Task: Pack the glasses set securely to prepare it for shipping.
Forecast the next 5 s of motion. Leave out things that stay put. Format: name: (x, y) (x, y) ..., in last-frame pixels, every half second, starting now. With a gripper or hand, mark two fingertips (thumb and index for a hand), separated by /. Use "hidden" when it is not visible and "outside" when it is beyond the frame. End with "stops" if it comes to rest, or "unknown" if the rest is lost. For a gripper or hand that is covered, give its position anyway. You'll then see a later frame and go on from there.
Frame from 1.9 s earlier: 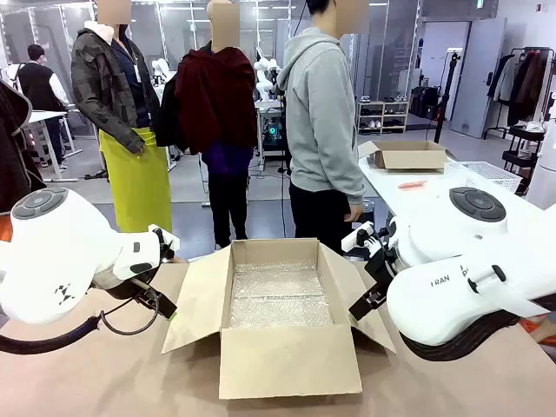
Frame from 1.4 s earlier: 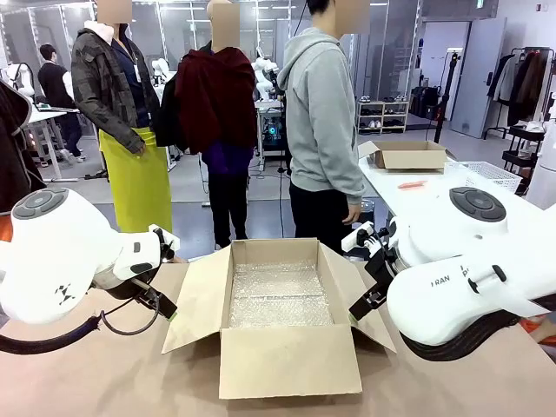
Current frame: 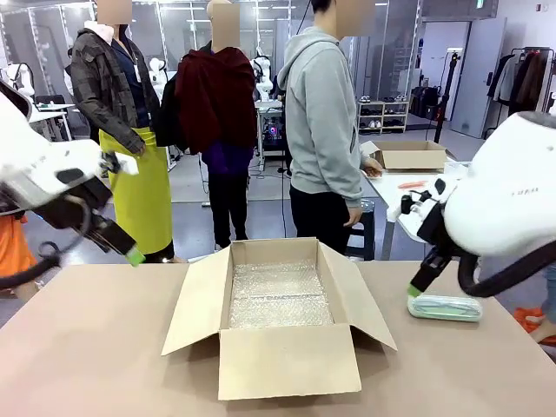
green glasses case: (445, 308) (445, 308) (445, 308) (445, 308) (445, 308) (445, 308) (445, 308) (445, 308) (443, 307) (440, 293) (440, 270)
pink glasses case: (412, 184) (407, 177) (405, 172) hidden (398, 142) hidden (416, 146) (409, 150) (398, 155) (394, 156) (391, 161)
hand on the left: (357, 218)/(347, 226) (377, 214)/(367, 223) (414, 190)/(411, 198) (453, 158)/(457, 165) outside (445, 137)/(447, 145) (423, 142)/(425, 150) (411, 147)/(414, 155) (397, 150)/(398, 160) (394, 151)/(395, 162) (391, 156)/(391, 167)
hand on the right: (374, 171)/(381, 174) (383, 169)/(389, 172) (387, 168)/(394, 170) outside outside outside outside (393, 139)/(402, 140) (389, 148)/(394, 154) (389, 149)/(395, 155) outside
robot's left gripper: (140, 261)/(114, 247) (113, 248)/(89, 235) stops
robot's right gripper: (431, 268)/(412, 292) (446, 256)/(432, 279) (452, 262)/(445, 287) (463, 263)/(482, 287) (454, 277)/(475, 301) (447, 286)/(462, 311) (443, 290)/(454, 314) (439, 298)/(449, 321) (437, 305)/(444, 322) (434, 301)/(441, 316) (434, 265)/(442, 279)

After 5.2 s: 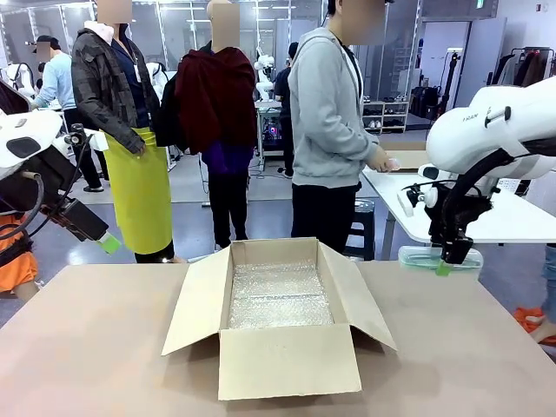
green glasses case: (440, 259) (439, 260) (399, 237) (335, 240) (279, 251) (280, 270) (281, 283) stops
pink glasses case: (389, 164) hidden hidden hidden (337, 203) hidden hidden hidden hidden hidden hidden
hand on the left: (388, 160)/(388, 169) (362, 178)/(361, 191) (329, 200)/(324, 211) (331, 205)/(326, 216) (340, 205)/(334, 218) outside outside outside outside outside outside
hand on the right: outside (361, 174)/(365, 188) (325, 187)/(332, 201) (329, 194)/(334, 208) (340, 198)/(344, 211) outside outside outside outside outside outside
robot's right gripper: (432, 260)/(440, 275) (431, 261)/(438, 275) (403, 241)/(411, 256) (314, 226)/(319, 240) (274, 251)/(275, 264) (279, 274)/(280, 288) (278, 275)/(279, 293) (280, 272)/(281, 292) (280, 272)/(281, 292) (280, 272)/(281, 292) (283, 261)/(284, 281)

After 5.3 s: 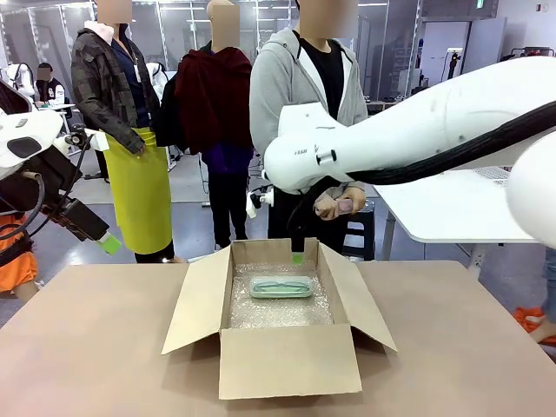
pink glasses case: (342, 207) (342, 207) (342, 207) (343, 207) (343, 207) (343, 207) (345, 206) (347, 206) (349, 205) (358, 204) (372, 200)
hand on the left: (337, 204)/(334, 217) (337, 205)/(334, 218) (337, 206)/(334, 219) (337, 207)/(334, 220) (338, 207)/(334, 220) (338, 207)/(334, 220) (340, 206)/(337, 219) (343, 206)/(339, 219) (345, 205)/(341, 218) (362, 193)/(359, 206) (377, 185)/(374, 206)
hand on the right: (343, 196)/(352, 212) (344, 196)/(352, 211) (344, 196)/(353, 211) (344, 196)/(353, 210) (344, 196)/(354, 210) (344, 196)/(354, 210) (346, 196)/(355, 210) (348, 195)/(357, 210) (350, 195)/(359, 209) (363, 188)/(369, 201) (374, 180)/(380, 191)
robot's right gripper: (295, 241)/(295, 260) (340, 222)/(332, 244) (421, 234)/(398, 256) (464, 267)/(431, 275) stops

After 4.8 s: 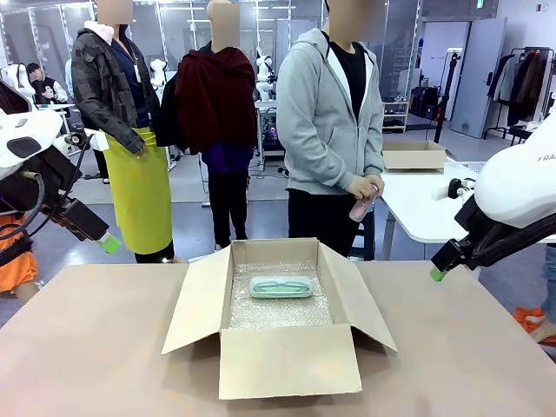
pink glasses case: (363, 204) (385, 218) (406, 269) (431, 293) stops
hand on the left: (373, 186)/(369, 199) (389, 203)/(385, 225) (414, 248)/(406, 265) (429, 272)/(413, 290) (386, 235)/(377, 246) (338, 226)/(330, 235) (402, 201)/(406, 208) (406, 203)/(409, 211) (400, 196)/(400, 204) (400, 191)/(394, 200) outside
hand on the right: (371, 183)/(375, 196) (373, 180)/(381, 190) (366, 186)/(378, 194) outside (367, 178)/(374, 184) (375, 177)/(381, 183) (380, 173)/(385, 178) outside outside outside (422, 155)/(428, 149)
robot's right gripper: (467, 269)/(434, 277) (467, 269)/(434, 277) (467, 269)/(434, 277) (467, 269)/(434, 277) (467, 269)/(434, 277) (467, 268)/(434, 276) (464, 251)/(432, 260) (457, 251)/(427, 255) (445, 274)/(416, 274) (438, 284)/(408, 283) (437, 289)/(407, 288)

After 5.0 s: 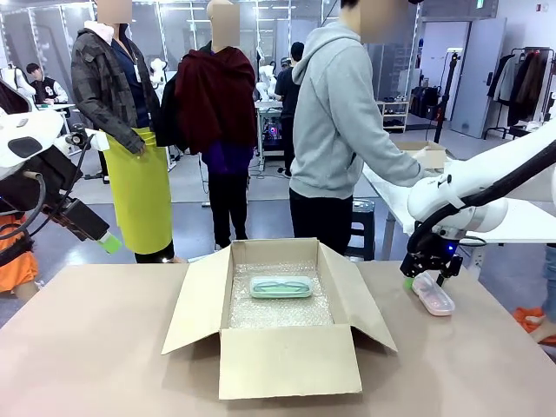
pink glasses case: (431, 293) (433, 292) (436, 280) (439, 259) (444, 254) (440, 248) (388, 247) (323, 259) (283, 281) (275, 304) (277, 317)
small brown cardboard box: (408, 155) (408, 155) (408, 155) (409, 155) (409, 155) (412, 156) (422, 165) (428, 181) (426, 183) stops
hand on the right: (422, 155)/(428, 149) outside (409, 165)/(418, 165) (409, 154)/(420, 148) outside outside (462, 163)/(469, 162) outside outside outside outside
robot's right gripper: (437, 289)/(407, 288) (433, 293)/(413, 293) (433, 288)/(412, 288) (442, 251)/(420, 252) (445, 249)/(422, 250) (439, 247)/(418, 249) (375, 249)/(367, 261) (310, 255)/(307, 270) (267, 278)/(262, 292) (261, 305)/(257, 320) (268, 309)/(263, 329)

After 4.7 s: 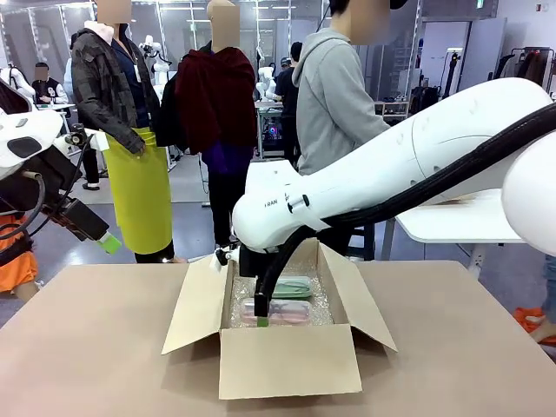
robot's right gripper: (264, 309)/(260, 324) (269, 307)/(264, 328) (269, 304)/(263, 326) (270, 305)/(264, 327) (270, 305)/(264, 327) (268, 290)/(263, 312) (274, 260)/(267, 280) (342, 242)/(326, 259) (390, 245)/(369, 267) (444, 241)/(415, 257) (485, 242)/(451, 250)

